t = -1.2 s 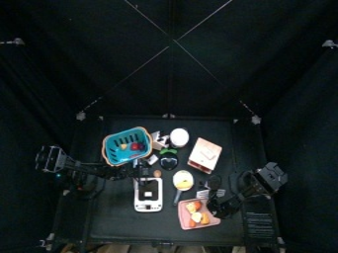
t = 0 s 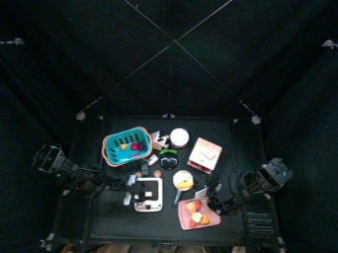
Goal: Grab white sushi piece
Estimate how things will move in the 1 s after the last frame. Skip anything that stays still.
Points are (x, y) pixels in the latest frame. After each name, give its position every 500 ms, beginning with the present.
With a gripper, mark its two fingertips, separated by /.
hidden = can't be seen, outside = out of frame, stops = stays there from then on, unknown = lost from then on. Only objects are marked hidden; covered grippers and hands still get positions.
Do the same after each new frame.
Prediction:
white sushi piece: (139, 203) (148, 208) (152, 229)
left gripper: (138, 204)/(143, 201) (142, 203)/(147, 199) (144, 202)/(149, 198)

